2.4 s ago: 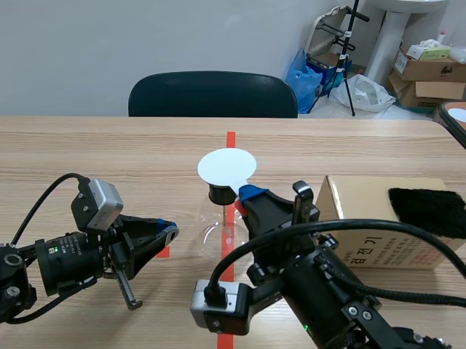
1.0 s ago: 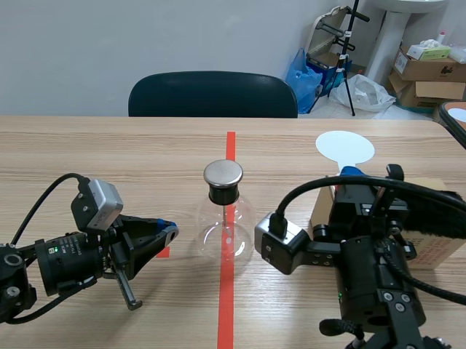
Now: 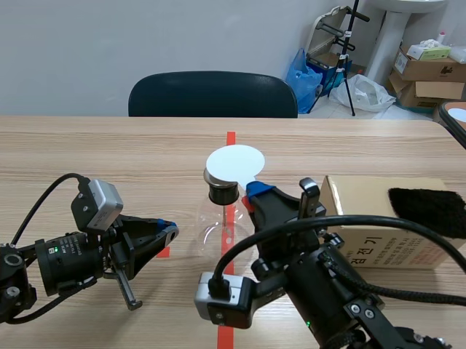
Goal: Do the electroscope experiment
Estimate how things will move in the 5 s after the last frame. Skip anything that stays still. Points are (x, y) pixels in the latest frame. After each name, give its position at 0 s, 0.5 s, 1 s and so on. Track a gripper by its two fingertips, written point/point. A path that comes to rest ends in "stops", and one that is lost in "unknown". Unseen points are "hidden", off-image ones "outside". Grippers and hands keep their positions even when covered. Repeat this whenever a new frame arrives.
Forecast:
white paddle with red-taped handle: (239, 171) (234, 173) (229, 175) (253, 170) (313, 156) (343, 156) (314, 156) (254, 166) (228, 175) (228, 175) (268, 167)
robot's right gripper: (254, 196)/(255, 195) (245, 200)/(245, 199) (245, 201)/(245, 200) (255, 196)/(255, 195) (316, 181)/(316, 180) (349, 180)/(349, 179) (322, 181)/(322, 180) (267, 191)/(267, 190) (245, 201)/(245, 200) (245, 201)/(245, 200) (263, 193)/(263, 192)

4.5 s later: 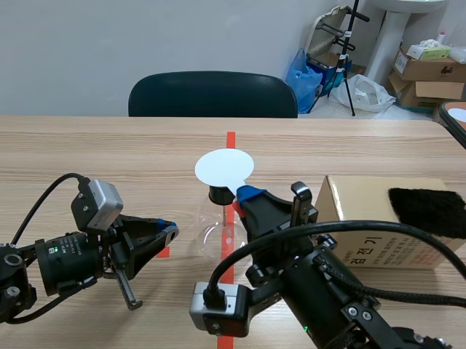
white paddle with red-taped handle: (228, 175) (268, 167) (309, 158) (333, 155) stops
robot's right gripper: (245, 201)/(245, 200) (263, 193)/(263, 192) (311, 181)/(311, 181) (335, 180)/(335, 179) stops

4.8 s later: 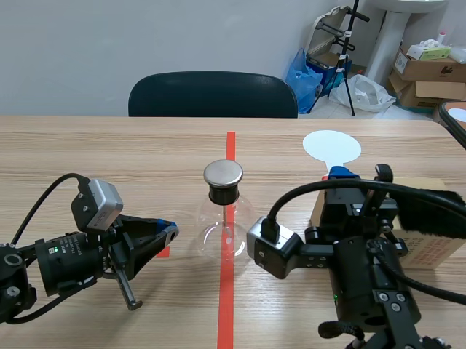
white paddle with red-taped handle: (333, 155) (333, 155) (339, 153) (376, 141) (414, 138) (395, 194) (375, 212) (374, 217) stops
robot's left gripper: (177, 230)/(177, 230) (177, 230)/(177, 230) (177, 230)/(177, 230) (177, 230)/(177, 230) (141, 270)/(141, 270) (100, 292)/(100, 292) (49, 270)/outside (46, 244)/outside (43, 237)/outside (40, 227)/outside (40, 226)/outside
robot's right gripper: (335, 180)/(335, 179) (335, 180)/(335, 179) (336, 178)/(336, 177) (384, 164)/(384, 163) (429, 168)/(430, 167) (401, 230)/(402, 229) (385, 238)/(386, 237) (385, 243)/(385, 242) (385, 246)/(385, 245) (389, 247)/(391, 244) (376, 262)/(397, 227)

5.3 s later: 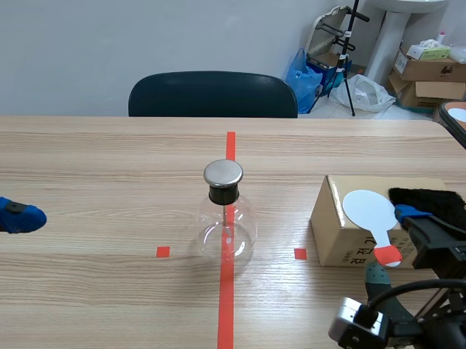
robot's right gripper: (371, 269)/(401, 218) (371, 265)/(401, 215) (372, 268)/(401, 217) (374, 268)/(404, 217) (374, 268)/(403, 217) (373, 268)/(402, 217) (373, 268)/(402, 217) (373, 268)/(402, 217) (373, 268)/(402, 217) (378, 268)/(407, 217) (389, 269)/(424, 219)

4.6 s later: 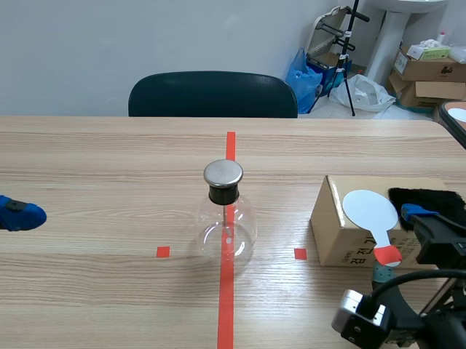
robot's left gripper: (40, 224)/outside (40, 224)/outside (33, 198)/(42, 287) (36, 168)/(83, 233) (34, 139)/(104, 215) (39, 146)/(109, 221) (39, 146)/(109, 221) (41, 150)/(109, 225) (41, 150)/(109, 226) (42, 120)/(113, 202) (42, 118)/(113, 199)
robot's right gripper: (378, 268)/(408, 217) (393, 283)/(430, 232) (420, 315)/outside (439, 241)/outside (404, 212)/outside (401, 202)/outside (397, 204)/outside stops

